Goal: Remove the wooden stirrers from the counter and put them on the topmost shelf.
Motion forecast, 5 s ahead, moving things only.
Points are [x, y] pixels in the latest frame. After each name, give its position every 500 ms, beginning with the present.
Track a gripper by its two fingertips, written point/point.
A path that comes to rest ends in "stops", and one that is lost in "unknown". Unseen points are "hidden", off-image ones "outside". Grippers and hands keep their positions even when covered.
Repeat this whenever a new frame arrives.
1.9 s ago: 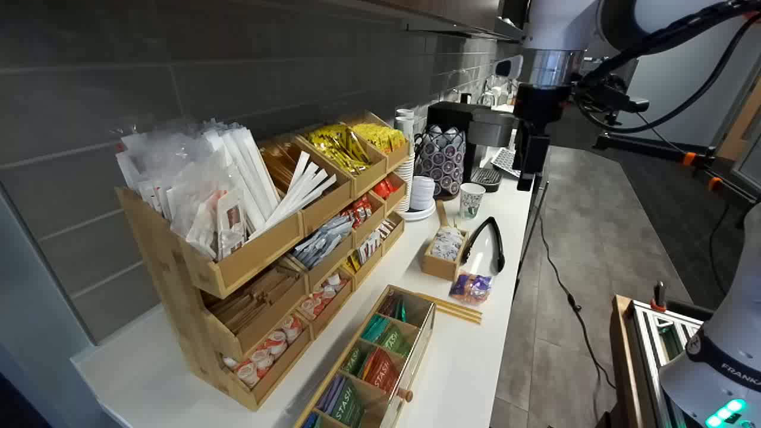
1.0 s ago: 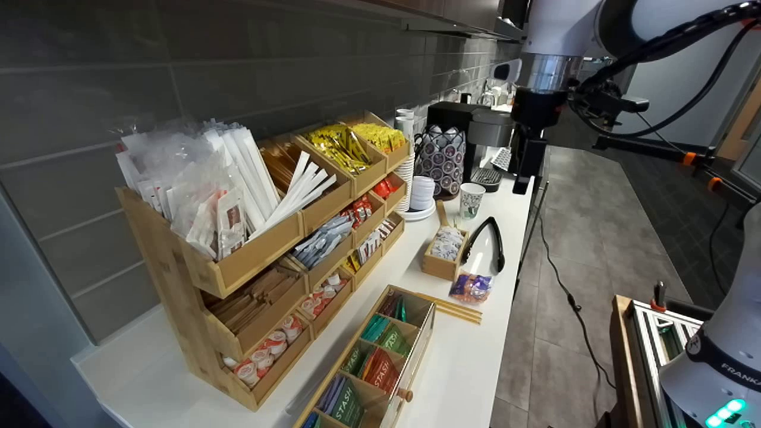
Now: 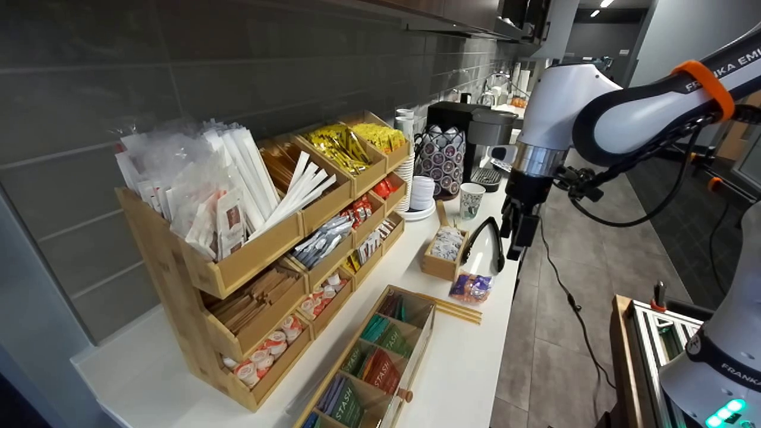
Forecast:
gripper: [503, 238]/[511, 258] [498, 236]/[504, 257] [479, 249]/[478, 269] [467, 271]/[464, 292] [445, 280]/[442, 301] [435, 284]/[432, 305] [433, 290]/[431, 305] [430, 293]/[430, 296] [428, 294]/[428, 295] [425, 299]/[425, 299] [422, 300]/[421, 310]

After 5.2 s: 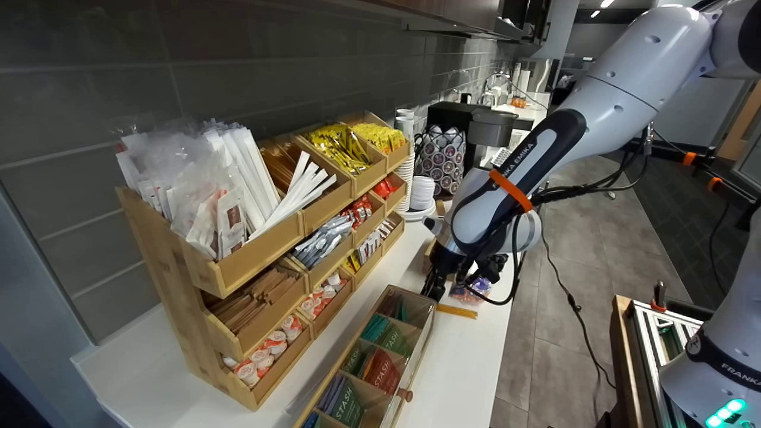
wooden stirrers: [445, 308] [445, 308] [445, 308] [445, 302] [444, 302] [437, 289] [432, 260] [427, 224] [422, 196] [410, 181] [383, 164]
gripper: [423, 298]/[422, 313] [425, 292]/[424, 313] [426, 297]/[425, 306] [426, 298]/[426, 300] [424, 299]/[424, 301] [418, 288]/[418, 290] [413, 261]/[413, 263] [406, 217]/[406, 218] [396, 178]/[396, 179] [393, 171]/[393, 173] [360, 146]/[360, 148]

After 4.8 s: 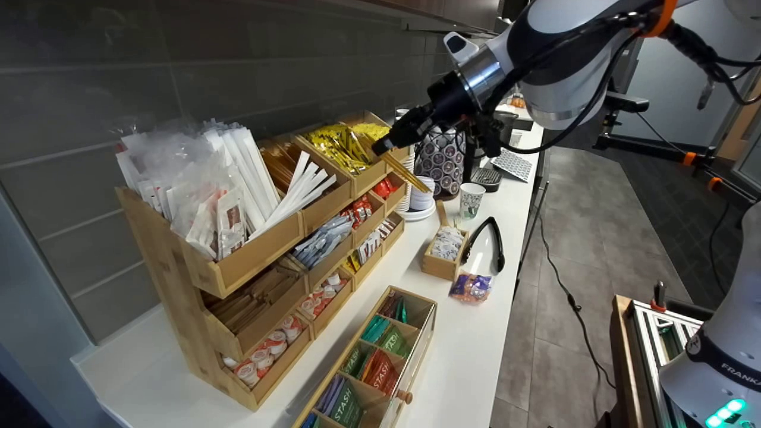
wooden stirrers: [396, 165] [363, 162] [328, 143] [307, 142] [299, 155] [298, 163] stops
gripper: [375, 151]/[375, 152] [340, 145]/[339, 146] [309, 131]/[308, 132] [290, 124]/[289, 124] [283, 131]/[281, 131] [283, 143]/[282, 144] [290, 138]/[278, 145] [316, 129]/[297, 140] [349, 138]/[335, 149] [385, 133]/[378, 145] [417, 121]/[411, 135]

